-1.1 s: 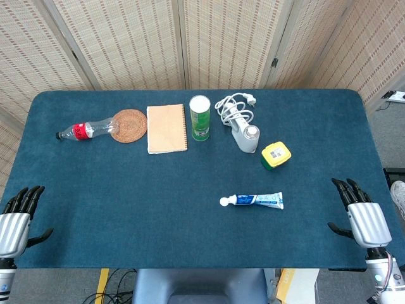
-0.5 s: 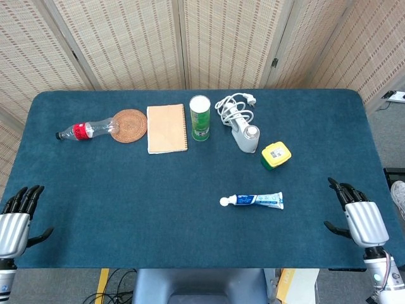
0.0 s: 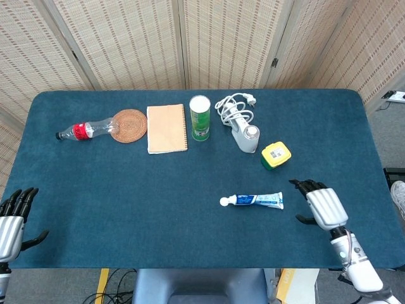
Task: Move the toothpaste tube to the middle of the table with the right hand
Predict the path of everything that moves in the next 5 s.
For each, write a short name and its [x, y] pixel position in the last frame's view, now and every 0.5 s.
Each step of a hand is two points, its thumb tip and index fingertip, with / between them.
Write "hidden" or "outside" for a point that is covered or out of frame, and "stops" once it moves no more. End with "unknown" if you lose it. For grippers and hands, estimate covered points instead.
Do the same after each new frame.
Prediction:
blue and white toothpaste tube: [254, 200] [254, 200] [254, 200] [252, 199] [247, 199] [230, 198] [207, 205] [187, 206] [168, 205] [157, 204] [151, 203]
left robot hand: [48, 231]/[38, 189] [46, 232]/[35, 190] [43, 233]/[31, 191] [40, 234]/[28, 193] [45, 227]/[32, 186] [59, 207]/[42, 165] [85, 194]/[71, 150] [84, 179]/[92, 145] [95, 178]/[109, 144] [111, 183]/[123, 144] [125, 189]/[135, 146]
right robot hand: [296, 216]/[289, 181] [270, 212]/[261, 186] [255, 208]/[249, 191] [251, 205]/[246, 192] [245, 205]/[242, 192] [228, 203]/[227, 192] [206, 211]/[205, 198] [187, 212]/[186, 199] [167, 210]/[166, 197] [154, 209]/[154, 196] [146, 209]/[146, 195]

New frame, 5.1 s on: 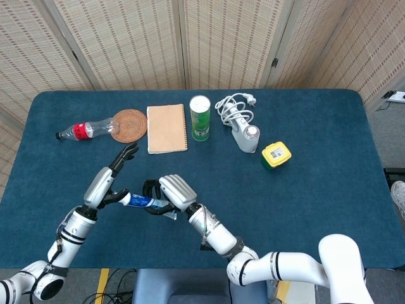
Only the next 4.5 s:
blue and white toothpaste tube: [149, 203] [148, 201] [149, 202] [149, 204] [151, 205] [165, 202] [191, 200] [211, 199] stops
left robot hand: [128, 191]/[138, 146] [136, 198]/[148, 151] [143, 202]/[154, 158] [146, 204]/[156, 163] [145, 202]/[154, 162] [125, 189]/[132, 151] [104, 178]/[107, 144] [98, 176]/[99, 144] [96, 179]/[86, 142] [70, 183]/[50, 144]
right robot hand: [145, 208]/[145, 195] [144, 205]/[144, 193] [143, 206]/[143, 194] [143, 208]/[142, 196] [142, 208]/[143, 196] [158, 205]/[159, 193] [188, 204]/[185, 193] [213, 204]/[199, 186] [226, 193]/[204, 161] [277, 185]/[266, 153]

